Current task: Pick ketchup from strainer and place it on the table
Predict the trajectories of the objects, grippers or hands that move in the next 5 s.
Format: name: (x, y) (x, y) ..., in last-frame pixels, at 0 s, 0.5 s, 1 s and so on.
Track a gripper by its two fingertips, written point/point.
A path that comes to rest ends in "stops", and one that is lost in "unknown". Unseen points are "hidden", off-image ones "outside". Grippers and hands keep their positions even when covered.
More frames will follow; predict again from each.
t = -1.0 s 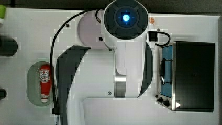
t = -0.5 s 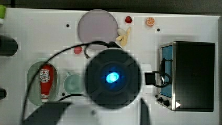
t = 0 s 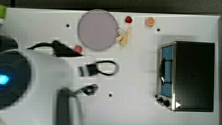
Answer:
red ketchup bottle: hidden (46, 81) (46, 81) (46, 81) (46, 81) (46, 81) (46, 81) (44, 79) (41, 71) (53, 67) hidden
gripper: (88, 84)/(66, 71) (53, 85)/(32, 80) (37, 88)/(17, 87) (43, 84)/(25, 84) (50, 89)/(34, 88) (53, 84)/(39, 83) (50, 82)/(40, 81) (49, 84)/(38, 83) (41, 76)/(28, 74) (72, 62)/(59, 59) (123, 57)/(111, 52)

